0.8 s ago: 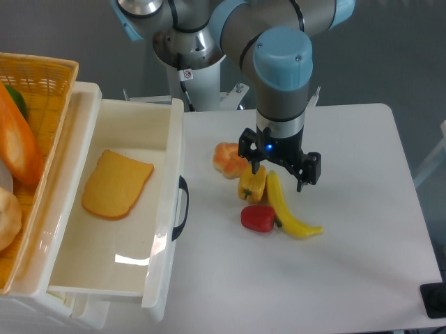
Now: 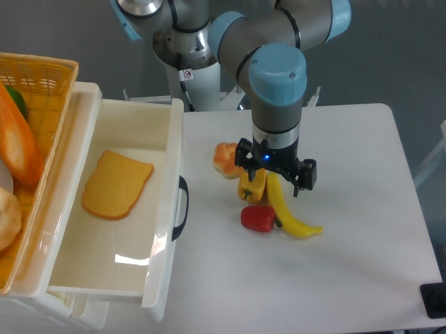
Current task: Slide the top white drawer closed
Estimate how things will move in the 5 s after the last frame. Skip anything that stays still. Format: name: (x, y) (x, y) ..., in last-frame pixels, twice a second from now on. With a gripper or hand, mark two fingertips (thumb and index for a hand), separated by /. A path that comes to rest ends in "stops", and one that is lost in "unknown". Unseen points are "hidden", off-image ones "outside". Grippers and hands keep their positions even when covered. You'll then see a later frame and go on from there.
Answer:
white drawer with black handle: (117, 202) (117, 202) (117, 202) (117, 202) (117, 202) (117, 202) (114, 202) (109, 201) (98, 200) (84, 199) (68, 198)
slice of toast bread: (116, 184) (116, 184) (116, 184) (116, 184) (116, 184) (115, 184) (114, 184) (109, 184) (98, 182) (84, 181) (68, 180)
gripper: (296, 193)/(254, 179) (285, 202)/(243, 192) (278, 215)/(237, 208) (272, 220)/(231, 217) (251, 229)/(211, 225) (242, 228)/(203, 224) (237, 229)/(197, 224) (233, 229)/(193, 223) (222, 224)/(182, 217) (210, 222)/(169, 215) (192, 223)/(152, 214)

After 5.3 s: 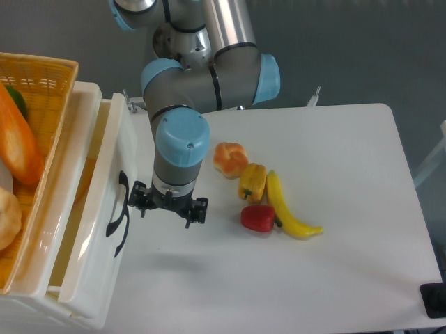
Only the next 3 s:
white drawer with black handle: (60, 197) (51, 196) (48, 196) stops
human hand: outside outside outside outside outside (121, 278)/(122, 250) (107, 241)/(100, 216)
gripper: (186, 223)/(145, 213) (177, 224)/(137, 213) (173, 223)/(132, 212) (182, 224)/(141, 213) (236, 225)/(194, 214) (306, 202)/(265, 185) (357, 168)/(318, 147)

